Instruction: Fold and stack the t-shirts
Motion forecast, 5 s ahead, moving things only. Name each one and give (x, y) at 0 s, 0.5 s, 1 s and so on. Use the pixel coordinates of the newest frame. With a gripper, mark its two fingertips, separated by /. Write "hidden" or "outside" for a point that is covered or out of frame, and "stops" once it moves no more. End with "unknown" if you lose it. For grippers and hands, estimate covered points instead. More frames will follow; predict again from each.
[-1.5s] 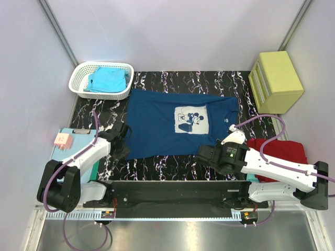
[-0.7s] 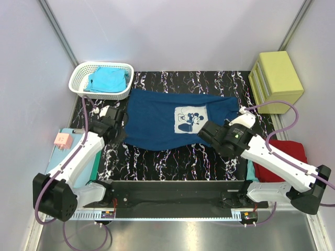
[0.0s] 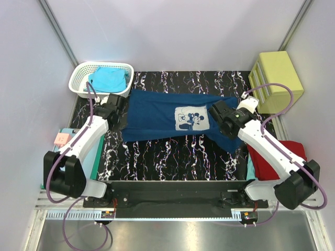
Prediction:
dark blue Mickey Mouse t-shirt: (182, 117) (182, 116) (182, 116) (182, 116) (182, 116) (182, 116) (182, 116) (182, 116) (182, 116) (182, 119) (182, 126)
left gripper: (124, 128)/(126, 127) (126, 119)/(128, 117) (129, 110)/(131, 108) (128, 110)/(132, 108) (128, 110)/(134, 106) (131, 107)/(141, 101) (131, 125)/(147, 119) (132, 125)/(148, 120) (133, 127)/(150, 123) (132, 131)/(149, 127) (129, 142)/(147, 139)
right gripper: (220, 129)/(222, 128) (218, 120)/(220, 120) (217, 112)/(219, 112) (214, 110)/(219, 111) (212, 109)/(219, 110) (211, 108)/(221, 109) (213, 131)/(224, 133) (210, 132)/(222, 134) (207, 135)/(218, 136) (208, 139)/(220, 140) (212, 146)/(225, 148)

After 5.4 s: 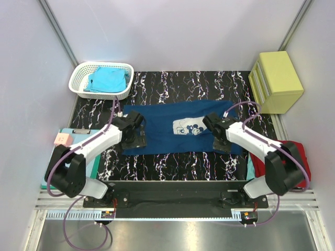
left gripper: (127, 149)/(146, 146) (133, 135)/(152, 130) (134, 140)/(152, 136) (134, 142)/(152, 138) (134, 144)/(152, 140) (134, 145)/(152, 141) (133, 136)/(152, 133) (135, 126)/(152, 122) (132, 110)/(147, 107) (131, 100)/(145, 97) (131, 100)/(145, 97)
right gripper: (215, 150)/(229, 152) (209, 133)/(221, 136) (209, 134)/(221, 136) (207, 128)/(219, 130) (205, 123)/(216, 126) (203, 118)/(214, 120) (209, 118)/(221, 121) (212, 123)/(224, 126) (212, 100)/(223, 103) (212, 91)/(223, 95) (213, 95)/(224, 98)

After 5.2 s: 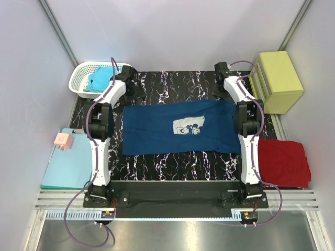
left gripper: (131, 100)/(146, 97) (135, 110)/(154, 105) (135, 114)/(157, 109) (138, 121)/(161, 117) (142, 130)/(165, 127) (142, 136)/(165, 133) (142, 138)/(165, 136) (142, 140)/(166, 137) (144, 140)/(167, 138) stops
right gripper: (214, 96)/(225, 99) (213, 101)/(225, 104) (214, 100)/(225, 104) (213, 99)/(225, 102) (213, 99)/(225, 103) (214, 101)/(224, 104) (216, 103)/(223, 105) (218, 106)/(223, 107) (215, 118)/(221, 120) (211, 120)/(221, 123) (212, 103)/(225, 108)

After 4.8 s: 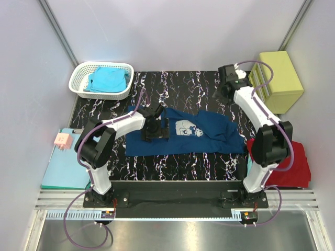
right gripper: (214, 98)/(227, 104) (211, 109)/(222, 113) (211, 111)/(222, 114) (211, 117)/(221, 120) (211, 117)/(220, 120) (211, 117)/(220, 120) (211, 119)/(220, 121) (212, 110)/(222, 113) (209, 107)/(221, 111) (208, 112)/(220, 115) (210, 114)/(220, 117)

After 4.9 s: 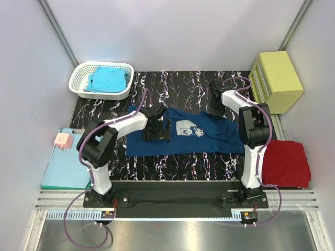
left gripper: (146, 141)/(169, 140) (147, 141)/(170, 140) (147, 141)/(170, 140) (147, 141)/(170, 140) (147, 141)/(170, 140) (147, 141)/(170, 140) (147, 141)/(170, 140) (140, 128)/(162, 124) (134, 113)/(153, 108) (129, 104)/(145, 99) (129, 105)/(140, 101)
right gripper: (209, 115)/(220, 117) (210, 113)/(220, 116) (212, 108)/(224, 113) (213, 107)/(226, 112) (215, 111)/(225, 114) (219, 112)/(223, 114) (224, 103)/(227, 103) (229, 100)/(231, 101) (230, 103)/(233, 104) stops

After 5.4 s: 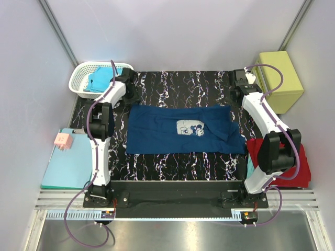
dark blue Mickey Mouse t-shirt: (185, 130) (185, 130) (185, 130) (185, 130) (185, 129) (184, 124) (184, 121) (185, 119) (185, 118) (185, 121) (185, 125)
left gripper: (130, 106)/(139, 102) (131, 106)/(138, 104) (132, 106)/(136, 104) (132, 105)/(135, 104) (132, 103)/(134, 102) (131, 96)/(133, 95) (130, 92)/(132, 91) (130, 91)/(132, 90) (130, 91)/(132, 90) (129, 97)/(131, 96) (127, 104)/(129, 103)
right gripper: (229, 105)/(231, 106) (229, 105)/(231, 106) (229, 105)/(231, 106) (229, 105)/(231, 106) (229, 102)/(231, 102) (228, 91)/(231, 92) (226, 83)/(229, 83) (224, 76)/(227, 77) (223, 71)/(225, 72) (224, 82)/(226, 83) (222, 98)/(225, 98)

